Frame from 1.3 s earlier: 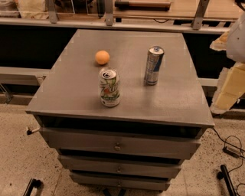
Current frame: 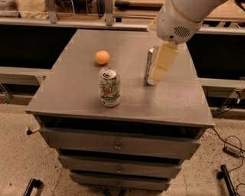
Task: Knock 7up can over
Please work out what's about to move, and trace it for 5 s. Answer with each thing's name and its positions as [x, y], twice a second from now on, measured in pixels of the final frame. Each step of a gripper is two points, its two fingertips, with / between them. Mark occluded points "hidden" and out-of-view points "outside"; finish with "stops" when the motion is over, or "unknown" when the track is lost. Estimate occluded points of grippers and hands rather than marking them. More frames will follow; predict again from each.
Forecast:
white and green 7up can: [110, 87] [110, 87] [110, 87] [110, 87] [110, 87] [110, 87] [110, 87] [110, 87] [106, 86] [99, 84] [101, 78]
robot gripper with yellow fingers: [152, 82]/[149, 28] [142, 87]/[141, 31] [125, 96]/[129, 36] [110, 103]/[118, 41] [101, 106]/[112, 49] [100, 106]/[114, 57] [102, 106]/[118, 62] [102, 103]/[118, 67] [99, 97]/[112, 68] [93, 90]/[103, 67] [94, 82]/[101, 62]

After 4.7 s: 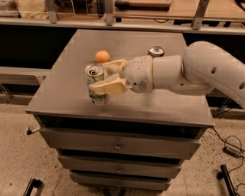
white and green 7up can: [97, 84] [103, 75] [109, 66] [103, 76] [97, 84] [101, 84] [101, 84] [101, 86] stops
robot gripper with yellow fingers: [91, 87]/[100, 67] [96, 79]/[101, 60] [101, 70]/[103, 52] [94, 82]/[96, 65] [88, 91]/[89, 75] [93, 94]/[92, 76] [95, 94]/[93, 76] [98, 96]/[97, 65] [102, 98]/[101, 55] [108, 97]/[107, 52] [117, 98]/[110, 53]

